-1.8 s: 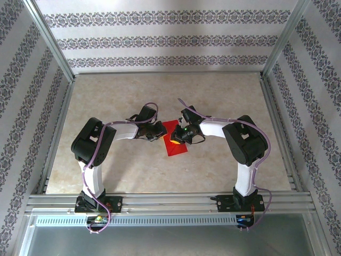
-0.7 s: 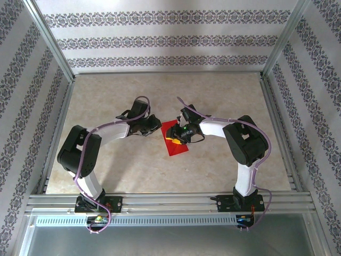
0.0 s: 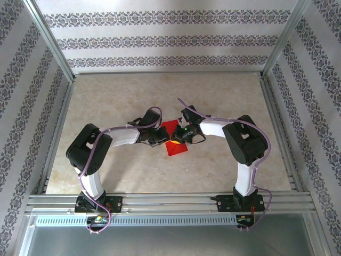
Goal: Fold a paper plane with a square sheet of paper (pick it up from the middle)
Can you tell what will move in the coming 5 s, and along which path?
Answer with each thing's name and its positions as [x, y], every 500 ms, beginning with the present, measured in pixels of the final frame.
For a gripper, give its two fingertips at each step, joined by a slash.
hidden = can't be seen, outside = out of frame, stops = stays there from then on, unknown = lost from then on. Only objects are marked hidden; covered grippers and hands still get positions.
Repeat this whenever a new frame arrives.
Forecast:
robot's left gripper: [168, 140]/[169, 140] [166, 142]/[167, 142] [166, 141]/[166, 141] [166, 141]/[166, 141] [166, 141]/[166, 141] [166, 140]/[166, 140] [163, 138]/[165, 138] [170, 145]/[172, 144] [168, 150]/[170, 150] [161, 158]/[162, 158] [168, 146]/[168, 146]
robot's right gripper: [172, 141]/[172, 141] [172, 141]/[172, 141] [173, 135]/[173, 135] [176, 140]/[177, 140] [184, 136]/[185, 136] [176, 139]/[176, 139] stops

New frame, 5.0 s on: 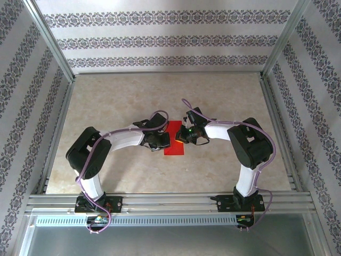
robot's left gripper: [168, 147]/[168, 146] [167, 150]/[168, 150] [168, 150]/[168, 150] [168, 150]/[168, 150] [168, 149]/[168, 149] [167, 152]/[168, 152] [167, 153]/[167, 153] [168, 151]/[169, 151] [170, 139]/[171, 138] [167, 141]/[168, 140] [168, 140]/[168, 140]
robot's right gripper: [177, 140]/[177, 140] [177, 139]/[178, 139] [171, 142]/[171, 142] [172, 144]/[172, 144] [173, 145]/[173, 145] [173, 145]/[173, 145] [178, 140]/[178, 140] [190, 129]/[190, 129] [185, 134]/[189, 137] [179, 138]/[183, 141] [178, 136]/[182, 139]

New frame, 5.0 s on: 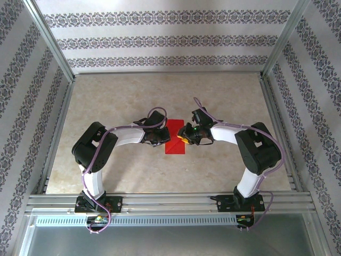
red folded paper: [175, 137] [175, 137] [175, 137] [175, 136] [175, 131] [175, 122] [173, 120] [171, 117] [152, 120] [144, 123] [145, 127]
robot's left gripper: [168, 140]/[168, 140] [168, 140]/[168, 140] [168, 140]/[168, 140] [168, 140]/[168, 140] [159, 132]/[163, 129] [161, 130]/[169, 121] [168, 124]/[172, 118] [167, 121]/[168, 120] [145, 113]/[146, 113] [146, 130]/[148, 131] [147, 130]/[161, 129]
robot's right gripper: [178, 136]/[182, 139] [178, 137]/[181, 140] [176, 137]/[179, 139] [175, 138]/[177, 139] [177, 134]/[177, 134] [176, 118]/[176, 119] [174, 116]/[175, 117] [180, 116]/[181, 120] [198, 115]/[208, 122] [205, 117]/[215, 124] [195, 124]/[204, 129]

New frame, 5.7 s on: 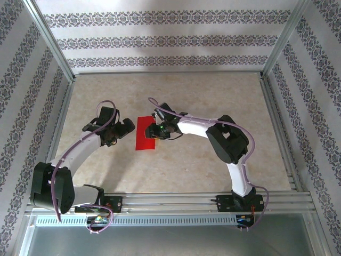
red folded paper: [146, 133] [155, 135] [172, 139] stops
robot's left gripper: [116, 138]/[131, 128] [122, 139]/[137, 129] [135, 137]/[149, 129] [143, 143]/[157, 134] [151, 146]/[163, 138] [161, 151]/[168, 145] [164, 151]/[169, 148] [166, 148]/[170, 145] [165, 146]/[168, 143] stops
robot's right gripper: [147, 136]/[153, 137] [154, 138]/[159, 139] [173, 138]/[179, 139] [173, 136]/[178, 138] [174, 138]/[178, 140] [177, 141]/[181, 143] stops

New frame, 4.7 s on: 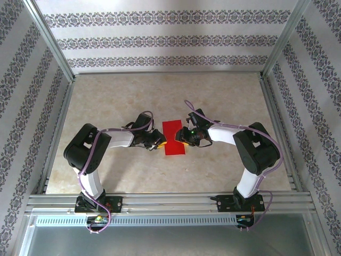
red folded paper: [173, 138] [174, 137] [174, 137] [174, 136] [173, 135] [173, 134] [173, 134] [169, 137] [167, 139] stops
robot's left gripper: [164, 144]/[166, 142] [165, 143]/[166, 143] [166, 143]/[169, 140] [167, 143]/[167, 142] [168, 137]/[168, 137] [168, 137]/[168, 137] [168, 137]/[168, 137] [159, 138]/[162, 134] [160, 127]/[163, 125] [162, 134]/[164, 134] [161, 136]/[163, 135]
robot's right gripper: [177, 139]/[183, 142] [177, 139]/[182, 142] [177, 139]/[182, 142] [177, 137]/[184, 140] [177, 136]/[185, 131] [168, 151]/[175, 140] [172, 147]/[175, 142] [171, 149]/[171, 147] [164, 154]/[164, 153] [164, 151]/[165, 151] [165, 149]/[166, 148]

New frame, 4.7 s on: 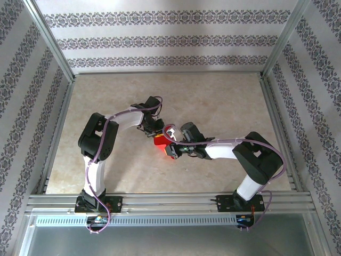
robot's left gripper: [161, 135]/[163, 135] [161, 135]/[163, 135] [162, 136]/[163, 135] [162, 136]/[163, 135] [162, 136]/[164, 136] [162, 136]/[164, 136] [160, 134]/[162, 133] [158, 138]/[159, 137] [165, 144]/[166, 143] [163, 147]/[164, 146] [163, 147]/[164, 146]

